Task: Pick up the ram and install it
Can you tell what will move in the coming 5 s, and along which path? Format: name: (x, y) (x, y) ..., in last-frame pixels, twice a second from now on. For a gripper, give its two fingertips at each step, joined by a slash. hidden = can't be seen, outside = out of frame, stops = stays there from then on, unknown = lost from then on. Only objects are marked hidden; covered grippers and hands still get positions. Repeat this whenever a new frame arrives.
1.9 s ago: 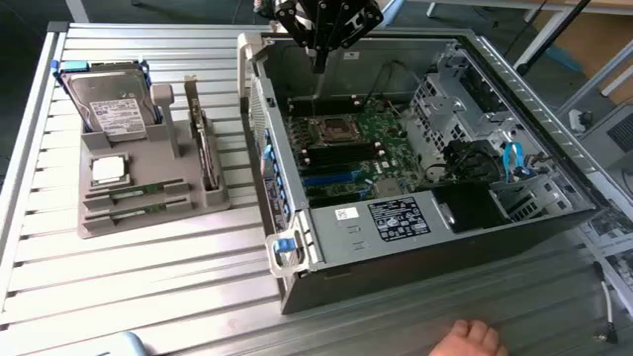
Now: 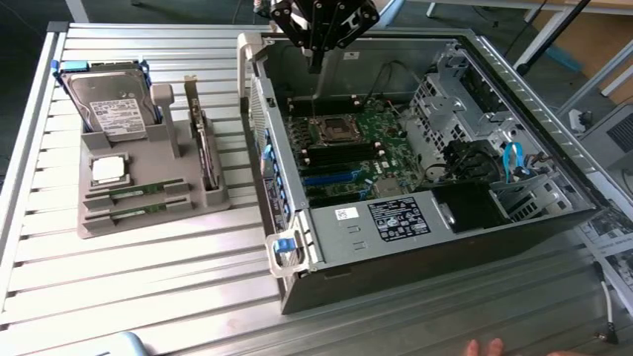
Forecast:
gripper: (312, 70)/(312, 70) (310, 70)/(309, 70) (307, 70)/(307, 70) (304, 70)/(304, 70) (301, 70)/(301, 70) (298, 70)/(297, 70) (294, 70)/(294, 70) (290, 70)/(290, 70) (286, 70)/(286, 70) (282, 70)/(281, 70) (276, 71)/(276, 71)

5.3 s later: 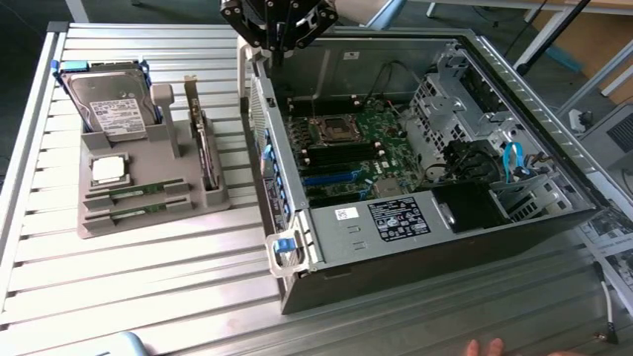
gripper: (274, 71)/(273, 71) (269, 71)/(268, 71) (263, 71)/(263, 71) (258, 71)/(258, 71) (253, 71)/(252, 71) (248, 71)/(247, 71) (243, 72)/(242, 72) (238, 72)/(237, 72) (232, 72)/(232, 72) (227, 72)/(226, 72) (221, 72)/(220, 72)

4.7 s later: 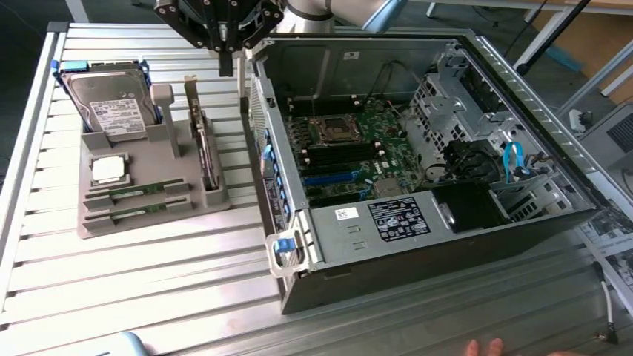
gripper: (224, 72)/(224, 72) (218, 72)/(218, 72) (211, 72)/(211, 72) (204, 73)/(203, 73) (197, 73)/(197, 73) (190, 73)/(189, 73) (182, 73)/(182, 73) (174, 73)/(174, 73) (167, 74)/(166, 74) (159, 74)/(159, 74) (152, 74)/(151, 74)

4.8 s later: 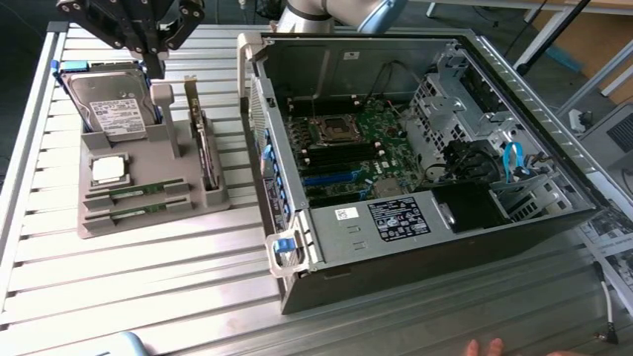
gripper: (155, 74)/(154, 74) (148, 74)/(147, 74) (140, 74)/(140, 74) (132, 74)/(132, 74) (124, 75)/(123, 75) (114, 75)/(114, 75) (105, 75)/(105, 75) (99, 75)/(98, 75) stops

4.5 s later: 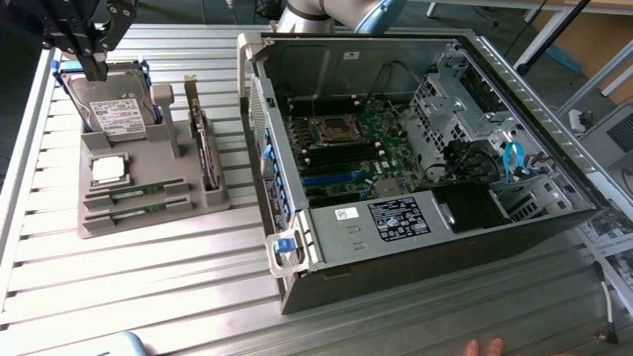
gripper: (97, 76)/(97, 76) (97, 77)/(97, 77) (97, 80)/(96, 80) (97, 83)/(96, 83) (96, 85)/(96, 85) stops

